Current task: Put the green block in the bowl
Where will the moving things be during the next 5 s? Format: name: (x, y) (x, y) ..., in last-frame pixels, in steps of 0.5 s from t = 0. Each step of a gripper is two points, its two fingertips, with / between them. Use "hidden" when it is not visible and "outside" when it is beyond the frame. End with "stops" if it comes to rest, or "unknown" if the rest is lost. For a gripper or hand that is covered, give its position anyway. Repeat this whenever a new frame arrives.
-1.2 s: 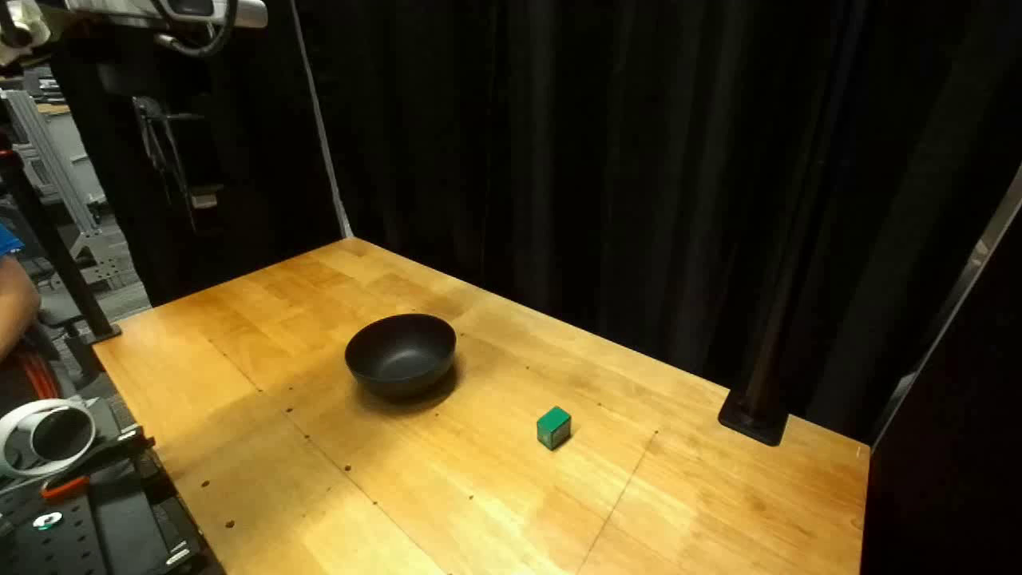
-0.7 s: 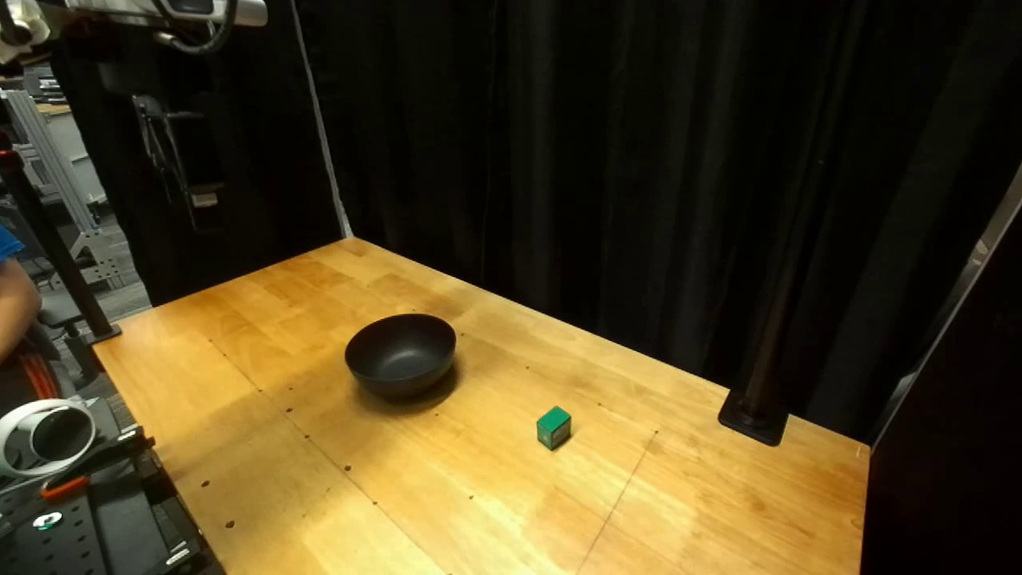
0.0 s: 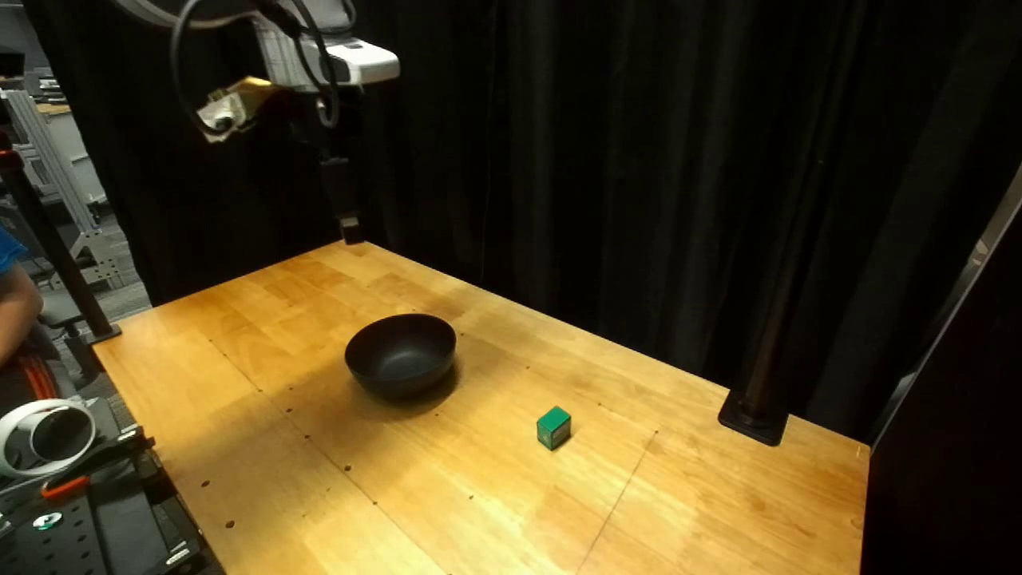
green block: (554, 428) (554, 428) (554, 428) (554, 428) (554, 428) (556, 429) (561, 380) (537, 321) (477, 300) (429, 320) (399, 355)
gripper: (362, 244)/(357, 218) (458, 312)/(447, 285) (530, 387)/(499, 351) (545, 422)/(507, 384) (560, 444)/(520, 404) (555, 457)/(535, 435) (564, 429)/(550, 414) (547, 317)/(533, 306) (478, 310)/(465, 298) (417, 327)/(409, 314) (378, 350)/(366, 325)

